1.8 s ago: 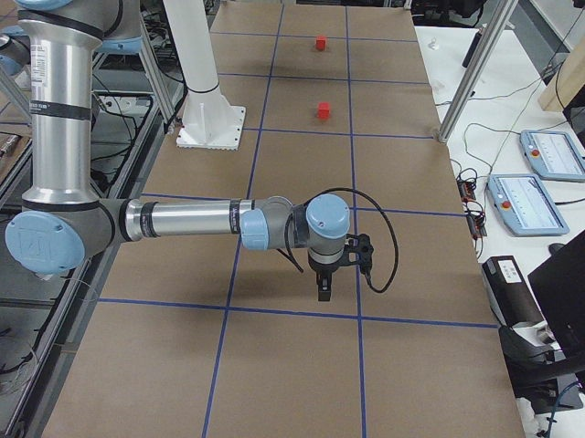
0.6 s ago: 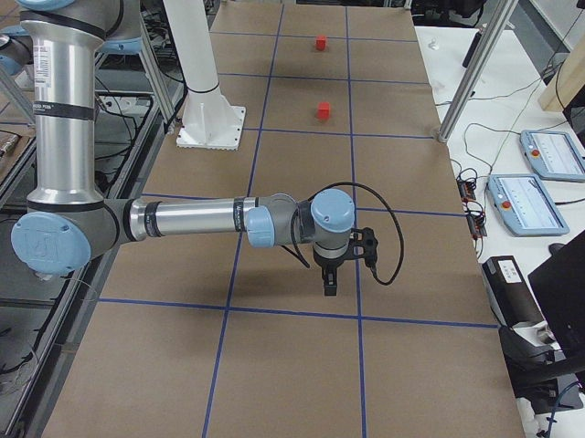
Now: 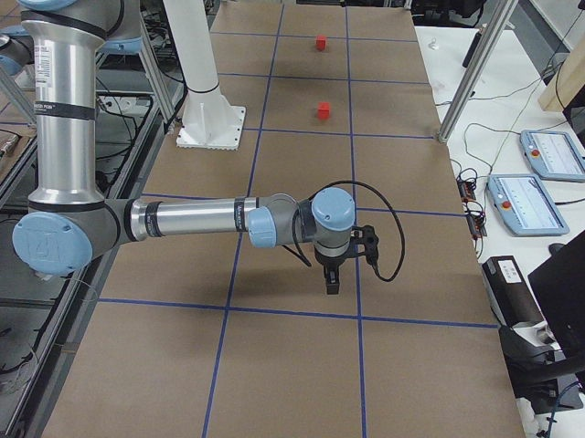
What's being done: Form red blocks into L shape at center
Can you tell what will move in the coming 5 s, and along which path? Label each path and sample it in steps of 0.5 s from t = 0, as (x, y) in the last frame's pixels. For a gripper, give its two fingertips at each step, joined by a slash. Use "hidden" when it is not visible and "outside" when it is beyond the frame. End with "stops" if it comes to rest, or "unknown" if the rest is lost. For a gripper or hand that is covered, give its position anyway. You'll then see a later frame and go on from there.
red cube: (324, 110) (324, 110) (324, 110) (324, 110) (324, 110) (324, 110) (324, 110) (328, 114) (333, 119) (336, 123) (336, 125)
robot's left gripper: (349, 13)/(346, 20) (342, 43)/(342, 50) (332, 67)/(332, 76) (327, 80)/(327, 92) (329, 92)/(329, 104) (327, 98)/(327, 110) (323, 106)/(323, 118) (324, 109)/(324, 116) (330, 114)/(331, 121) (335, 123)/(336, 131) (335, 124)/(336, 132)

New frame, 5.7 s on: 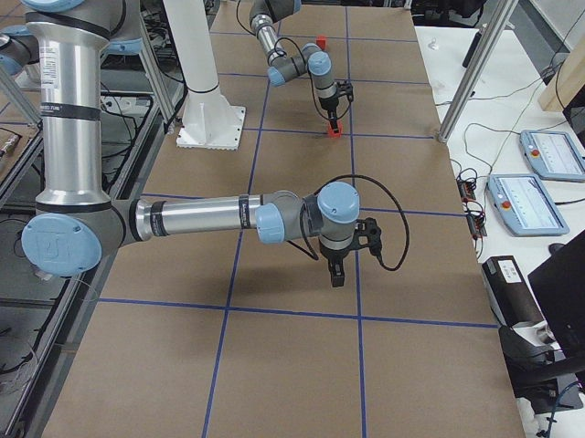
red cube: hidden hidden hidden (326, 244) (326, 244) (326, 244) (331, 219) (336, 194) (331, 167) (315, 138) (309, 123)
robot's left gripper: (337, 118)/(338, 130) (347, 99)/(350, 110) (352, 71)/(357, 80) (351, 68)/(356, 77) (350, 68)/(355, 78) (350, 69)/(355, 79) (350, 69)/(354, 78) (346, 62)/(349, 72) (347, 43)/(347, 54) (351, 26)/(350, 37) (351, 22)/(350, 34)
robot's right gripper: (330, 249)/(335, 278) (331, 238)/(339, 266) (327, 221)/(329, 247) (328, 216)/(329, 240) (327, 224)/(328, 247) (326, 230)/(328, 252) (326, 232)/(327, 250) (331, 210)/(333, 223) (331, 158)/(334, 169) (309, 126)/(313, 136) (308, 112)/(309, 121)

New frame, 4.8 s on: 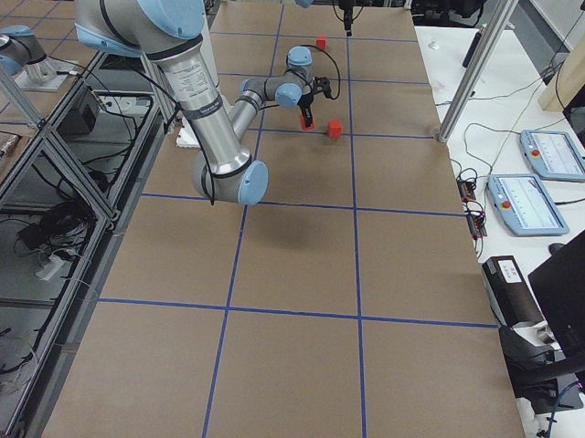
red cube: (306, 122) (312, 124) (317, 126) (322, 128) (324, 127) stops
robot's left gripper: (351, 24)/(350, 35) (352, 22)/(350, 33) (352, 22)/(350, 33) (352, 23)/(350, 34) (352, 23)/(350, 34) (352, 22)/(350, 34) (352, 22)/(350, 34) (352, 22)/(350, 34) (352, 22)/(350, 34) (351, 20)/(349, 31) (339, 16)/(336, 26)
robot's right gripper: (305, 117)/(308, 126) (311, 113)/(312, 122) (316, 119)/(316, 128) (321, 122)/(321, 130) (324, 122)/(324, 130) (325, 121)/(325, 129) (326, 122)/(326, 130) (328, 122)/(328, 131) (328, 119)/(329, 131) (332, 116)/(333, 130) (336, 114)/(336, 129)

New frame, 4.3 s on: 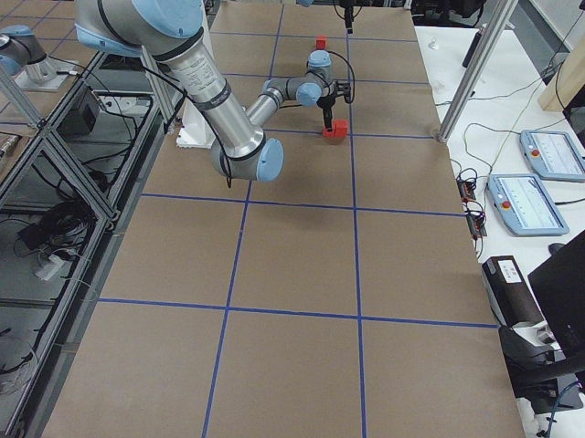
red cube: (321, 43) (321, 43) (321, 43) (321, 43) (321, 43) (321, 43) (321, 43) (321, 43) (329, 43) (341, 44) (349, 49)
robot's left gripper: (352, 21)/(351, 32) (344, 17)/(341, 27) (332, 20)/(330, 29) (329, 24)/(329, 32) (327, 28)/(327, 35) (325, 32)/(325, 40) (321, 36)/(320, 44) (320, 36)/(320, 43) (323, 39)/(322, 44) (334, 39)/(334, 43) (349, 43)/(354, 48)
robot's right gripper: (330, 116)/(331, 131) (334, 115)/(335, 129) (339, 112)/(339, 128) (340, 113)/(340, 129) (343, 110)/(343, 127) (345, 110)/(344, 127) (345, 111)/(345, 128) (345, 112)/(345, 129) (345, 115)/(345, 132) (346, 117)/(345, 134) (347, 129)/(348, 146)

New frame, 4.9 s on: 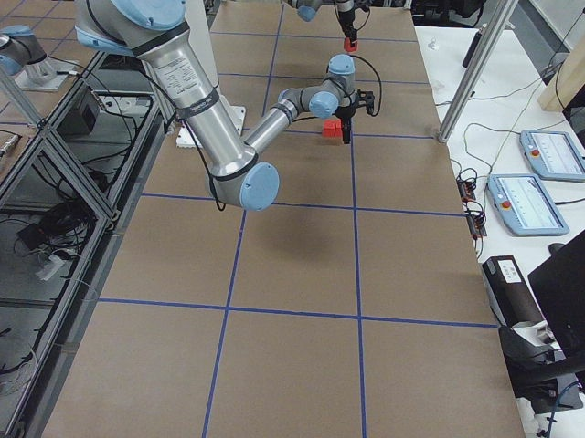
red cube: (350, 45) (344, 65) (337, 85) (338, 96) (342, 104) (346, 112) (345, 114) (344, 115) stops
robot's left gripper: (348, 41)/(352, 46) (345, 61)/(353, 65) (332, 84)/(342, 87) (337, 103)/(348, 105) (340, 108)/(351, 109) (341, 112)/(352, 113) (337, 115)/(349, 116) stops
robot's right gripper: (346, 125)/(347, 142) (348, 151)/(351, 169) (345, 183)/(352, 202) (341, 189)/(348, 209) (339, 192)/(346, 213) stops

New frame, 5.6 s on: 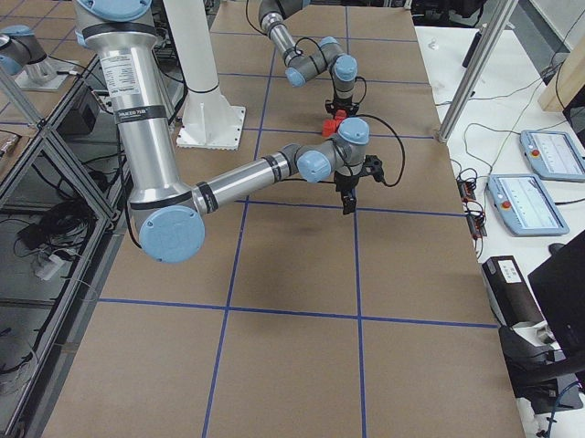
robot's left gripper: (335, 117)/(346, 118) (335, 117)/(347, 119) (335, 117)/(347, 119) (335, 117)/(347, 119) (334, 117)/(348, 119) (332, 115)/(351, 118) (341, 103)/(360, 107) (340, 76)/(356, 83) (338, 39)/(346, 51) (344, 5)/(346, 17) outside
robot's right gripper: (339, 192)/(346, 213) (339, 192)/(346, 212) (339, 191)/(346, 212) (339, 191)/(346, 212) (339, 192)/(346, 213) (339, 191)/(347, 212) (345, 188)/(352, 209) (351, 191)/(358, 213) (355, 215)/(360, 239) (355, 246)/(359, 275) (339, 263)/(340, 294)

